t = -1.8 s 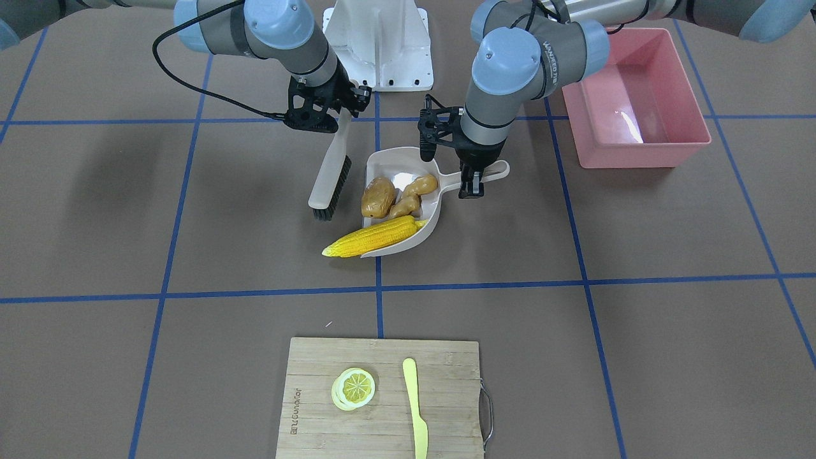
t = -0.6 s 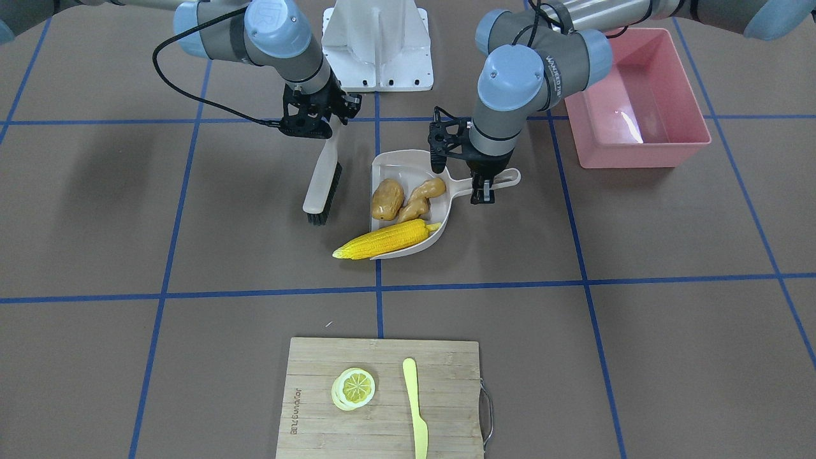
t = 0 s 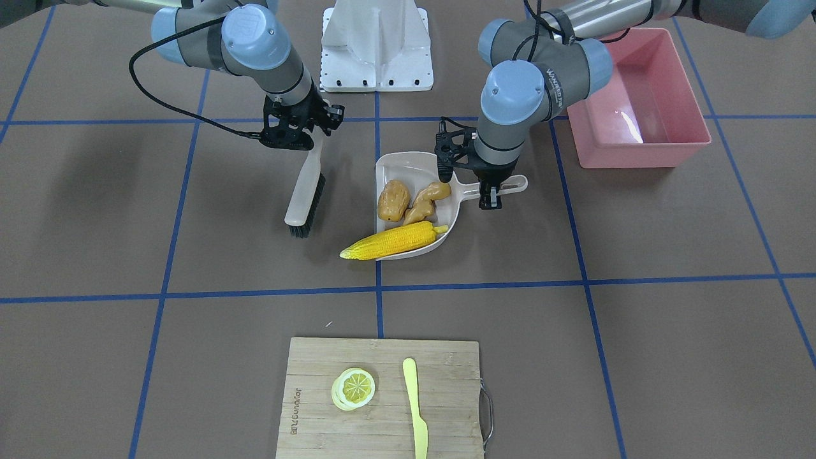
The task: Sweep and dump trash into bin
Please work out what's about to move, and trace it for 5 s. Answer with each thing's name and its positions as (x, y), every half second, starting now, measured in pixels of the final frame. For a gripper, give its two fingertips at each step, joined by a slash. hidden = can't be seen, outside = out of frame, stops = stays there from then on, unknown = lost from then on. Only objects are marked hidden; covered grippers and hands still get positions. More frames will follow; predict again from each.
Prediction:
white hand brush with black bristles: (307, 184) (301, 189) (294, 195) (260, 205) (215, 216) (171, 227) (153, 232) (154, 232) (141, 231) (125, 230) (110, 229)
white dustpan: (426, 201) (428, 202) (429, 203) (429, 205) (428, 209) (426, 213) (427, 215) (428, 215) (443, 211) (460, 206) (477, 201)
yellow corn cob: (394, 241) (396, 240) (398, 240) (399, 243) (398, 248) (397, 253) (398, 255) (400, 256) (417, 253) (437, 250) (456, 247)
brown potato: (393, 200) (395, 200) (397, 199) (397, 202) (396, 207) (394, 211) (395, 214) (396, 215) (410, 210) (426, 205) (441, 199)
tan ginger root: (427, 201) (429, 202) (430, 203) (430, 205) (430, 208) (429, 212) (429, 213) (431, 214) (445, 209) (462, 203) (478, 198)
robot's left gripper: (483, 209)/(482, 195) (487, 212)/(486, 198) (490, 213)/(489, 199) (489, 213)/(488, 199) (486, 215)/(485, 201) (485, 217)/(483, 203) (483, 219)/(481, 204) (487, 219)/(485, 205) (482, 222)/(479, 208) (503, 225)/(498, 209) (545, 200)/(539, 184)
robot's right gripper: (330, 132)/(319, 131) (327, 135)/(315, 134) (314, 144)/(302, 143) (265, 154)/(252, 153) (202, 166)/(188, 167) (182, 170)/(169, 171) (182, 171)/(169, 172) (181, 172)/(168, 173) (157, 173)/(143, 174) (135, 175)/(121, 176) (129, 173)/(115, 174)

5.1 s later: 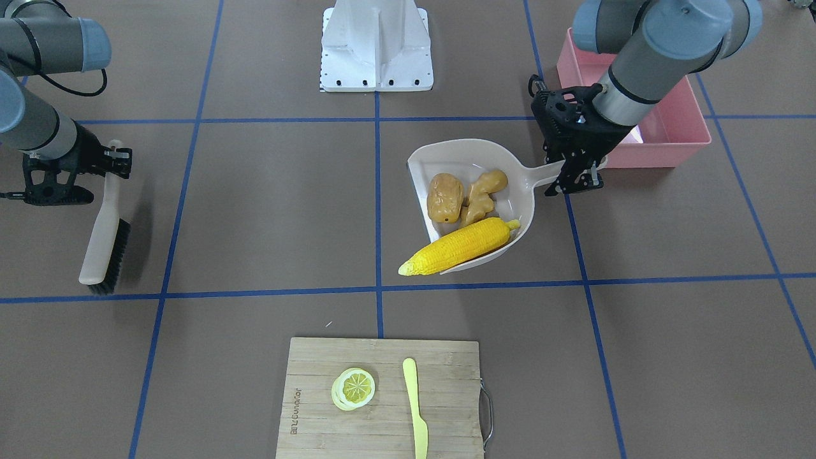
white hand brush with black bristles: (106, 228) (109, 230) (112, 231) (116, 233) (124, 227) stops
white dustpan: (481, 200) (528, 179) (575, 158) (623, 137) (658, 133) (684, 130) (699, 123) (699, 105) (699, 88) (696, 71) (692, 54)
yellow corn cob: (460, 246) (515, 224) (569, 202) (623, 180) (664, 179) (693, 177) (709, 169) (705, 150) (701, 132) (698, 114) (694, 96)
brown potato: (445, 198) (493, 178) (541, 158) (589, 139) (624, 136) (649, 134) (663, 127) (662, 110) (661, 93) (660, 75) (659, 57)
tan ginger root: (482, 196) (528, 176) (575, 155) (621, 134) (655, 131) (679, 129) (692, 122) (692, 104) (692, 86) (690, 69) (689, 51)
robot's left gripper: (554, 192)/(547, 177) (597, 159)/(588, 146) (642, 131)/(632, 119) (693, 118)/(681, 105) (731, 113)/(718, 101) (742, 117)/(729, 104) (761, 109)/(747, 97) (768, 88)/(755, 76) (769, 64)/(756, 52) (768, 45)/(756, 33) (765, 31)/(754, 19)
robot's right gripper: (131, 173)/(117, 173) (134, 173)/(120, 173) (133, 177)/(119, 177) (138, 180)/(125, 180) (148, 180)/(113, 180) (149, 180)/(102, 180) (88, 198)/(36, 199) outside outside outside outside

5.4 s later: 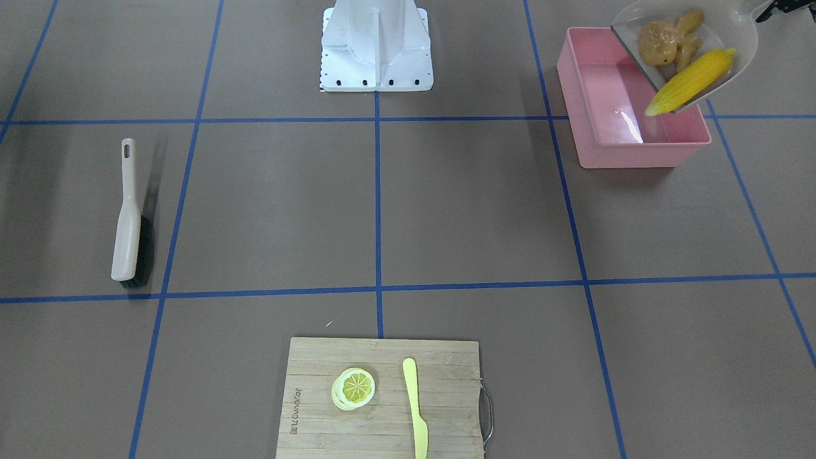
white dustpan: (690, 41) (692, 35) (694, 29) (697, 24) (704, 20) (709, 23) (711, 25) (708, 28) (707, 27) (711, 31) (719, 44)
yellow corn cob: (691, 82) (692, 75) (692, 68) (693, 62) (699, 59) (701, 62) (685, 78) (634, 112) (629, 128) (632, 142) (632, 142)
brown potato: (658, 43) (660, 37) (662, 30) (665, 24) (671, 21) (629, 47) (602, 67) (609, 73) stops
tan ginger root: (687, 37) (689, 31) (692, 24) (694, 19) (700, 17) (688, 25) (660, 55) (609, 118) stops
robot's left gripper: (765, 24)/(755, 12) (765, 17)/(756, 4) (766, 10)/outside (774, 7)/outside (784, 2)/outside outside (789, 4)/outside stops

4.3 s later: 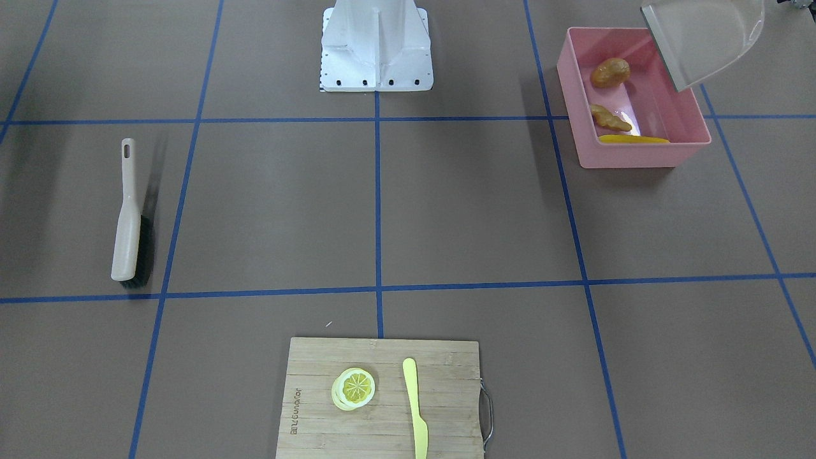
white dustpan: (706, 26) (715, 38) (724, 51) (733, 63) (714, 95) (674, 122) (612, 137) (572, 157) (557, 181) (548, 201) (541, 220)
robot's left gripper: (788, 6)/outside (788, 5)/outside (795, 9)/outside (793, 22)/(775, 14) (782, 54)/(763, 46) (735, 85)/(718, 75) (667, 110)/(656, 97) (641, 154)/(633, 140) (624, 187)/(620, 172) (607, 215)/(604, 199) (598, 234)/(594, 218)

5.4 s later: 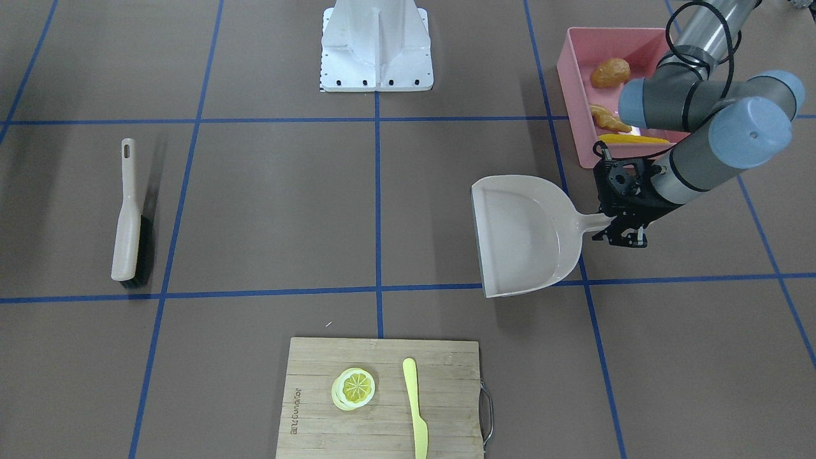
white dustpan: (535, 235) (531, 229) (527, 223) stops
robot's left gripper: (596, 243)/(593, 227) (586, 239)/(584, 223) (574, 232)/(573, 217) (578, 229)/(576, 215) (580, 229)/(579, 214) (588, 238)/(583, 199) (603, 239)/(590, 196) (651, 249)/(616, 210) (716, 248)/(661, 223) outside/(766, 213) outside

